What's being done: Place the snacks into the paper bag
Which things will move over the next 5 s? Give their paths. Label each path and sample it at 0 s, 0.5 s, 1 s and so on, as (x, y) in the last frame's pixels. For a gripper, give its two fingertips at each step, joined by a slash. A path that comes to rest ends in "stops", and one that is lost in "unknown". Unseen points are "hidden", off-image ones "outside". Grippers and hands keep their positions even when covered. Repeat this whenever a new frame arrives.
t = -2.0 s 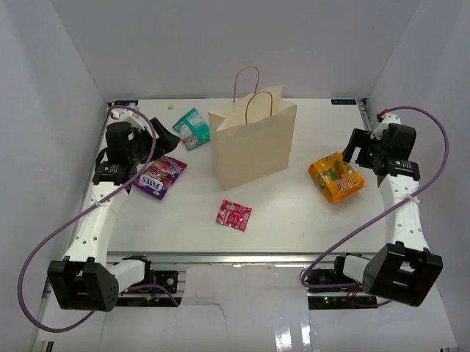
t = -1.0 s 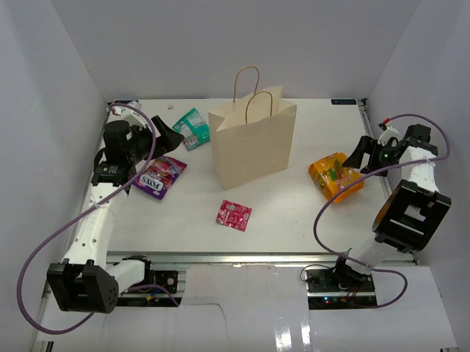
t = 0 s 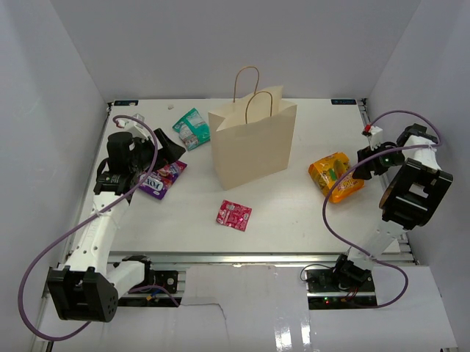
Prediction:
orange snack bag: (336, 177) (336, 177) (337, 176) (343, 167) (342, 155) (339, 144) (344, 165) (346, 173) stops
robot's right gripper: (353, 177)/(364, 170) (351, 180)/(361, 175) (352, 181)/(354, 180) (353, 173)/(353, 173) (352, 138)/(353, 138) (341, 123)/(341, 123) (342, 71)/(343, 71) (330, 118)/(331, 117) (333, 172)/(350, 161) (341, 194)/(360, 181) (345, 189)/(360, 175)

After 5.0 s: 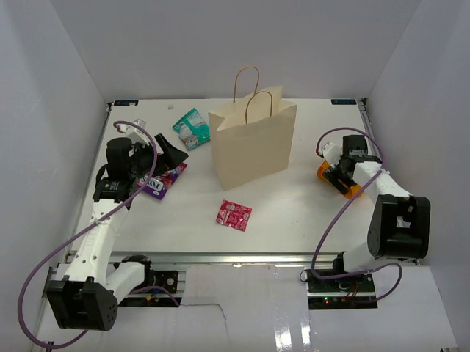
orange snack bag: (344, 175) (345, 176) (336, 171) (333, 146) (315, 102) (288, 80) (267, 91) (260, 103) (254, 109) (249, 135) (249, 143)
paper bag with handles: (253, 141) (253, 141) (253, 141) (253, 141) (253, 141) (253, 141) (247, 143) (244, 146) (243, 145) (246, 143) (248, 142)
robot's left gripper: (169, 161)/(187, 154) (168, 161)/(186, 155) (169, 161)/(186, 155) (169, 161)/(187, 155) (171, 158)/(189, 152) (172, 158)/(189, 152) (174, 158)/(191, 151) (191, 151)/(207, 145) stops
robot's right gripper: (345, 189)/(360, 174) (353, 189)/(357, 185) (355, 178)/(355, 177) (353, 149)/(353, 149) (353, 65)/(353, 64) (304, 61)/(305, 61) (281, 68)/(281, 68) (270, 82)/(270, 82) (261, 92)/(264, 88) (259, 90)/(265, 80) (256, 106)/(264, 89)

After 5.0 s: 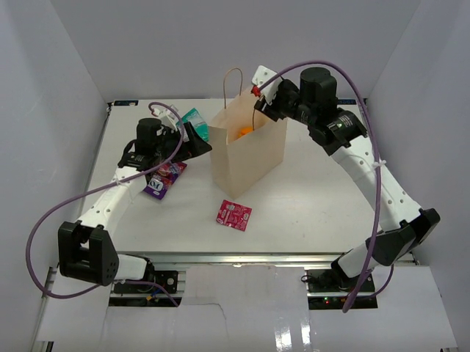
purple candy bag: (159, 176) (159, 176) (159, 176) (159, 176) (162, 174) (153, 165) (148, 146) (173, 97) (218, 85) (239, 89) (245, 115)
robot's left gripper: (194, 152)/(211, 147) (157, 160)/(176, 149) (153, 198)/(162, 180) (152, 196)/(160, 181) (156, 190)/(157, 188) (150, 172)/(150, 172) (141, 136)/(141, 136) (164, 73)/(164, 73) (223, 57)/(223, 57) (245, 67)/(245, 67) (243, 86)/(251, 79)
robot's right gripper: (257, 102)/(265, 88) (259, 181)/(256, 150) (273, 229)/(271, 205) (276, 222)/(276, 198) (276, 216)/(277, 193) (277, 215)/(278, 192) (277, 213)/(278, 190) (277, 213)/(279, 190) (277, 211)/(279, 189) (278, 210)/(280, 188) (279, 215)/(278, 191)

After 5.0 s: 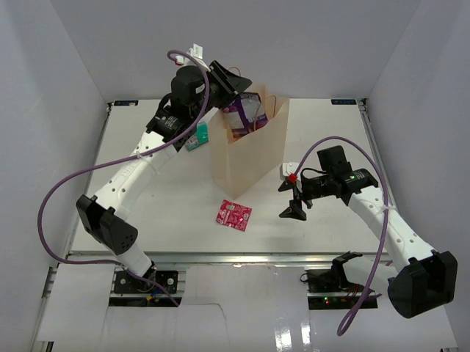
small red snack packet: (234, 215) (234, 215) (234, 215) (234, 215) (234, 215) (234, 215) (237, 216) (231, 204) (222, 149) (230, 128) (243, 130)
robot's left gripper: (243, 87)/(250, 81) (240, 72)/(253, 65) (180, 162)/(196, 157) (199, 215)/(213, 210) (210, 216)/(221, 214) (216, 217)/(223, 215) (224, 220)/(225, 220) (222, 209)/(222, 209) (213, 165)/(213, 165) (238, 97)/(238, 97) (236, 112)/(247, 112)
robot's right gripper: (279, 215)/(278, 191) (274, 234)/(264, 209) (258, 242)/(247, 224) (265, 228)/(259, 212) (266, 227)/(263, 213) (267, 225)/(265, 211) (268, 223)/(266, 209) (268, 222)/(266, 208) (272, 217)/(271, 203) stops

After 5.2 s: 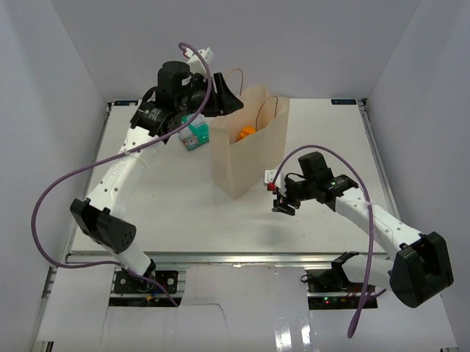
teal snack pouch: (192, 129) (192, 129) (192, 129) (192, 129) (192, 129) (192, 128) (188, 124) (160, 114) (165, 74) (214, 78) (248, 96)
robot's left gripper: (230, 103)/(241, 102) (157, 120)/(168, 106) (166, 135)/(177, 129) (167, 128)/(179, 128) (171, 122)/(178, 123) (179, 123)/(179, 123) (171, 118)/(171, 118) (151, 103)/(151, 103) (154, 58)/(154, 58) (212, 61)/(212, 61) (244, 76)/(244, 76)
robot's right gripper: (272, 210)/(273, 194) (275, 202)/(279, 185) (278, 191)/(284, 177) (280, 182)/(286, 165) (280, 165)/(286, 148) (283, 154)/(290, 137) (283, 150)/(291, 133) (285, 153)/(293, 135) (285, 151)/(293, 133) (286, 153)/(294, 134) (288, 156)/(297, 137)

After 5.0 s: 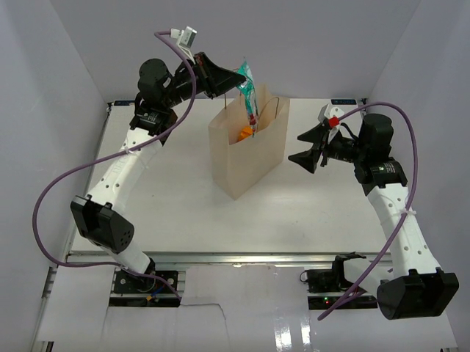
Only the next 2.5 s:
orange snack bag: (249, 143) (249, 143) (256, 139) stops
robot's left gripper: (244, 75)/(244, 75) (246, 79)/(246, 79) (240, 82)/(252, 84) (192, 107)/(213, 114) (174, 152)/(196, 150) (177, 152)/(198, 149)
robot's right gripper: (288, 155)/(297, 137) (288, 156)/(297, 138) (289, 157)/(298, 138) (298, 152)/(316, 137) (319, 154)/(344, 149) (323, 154)/(349, 150)

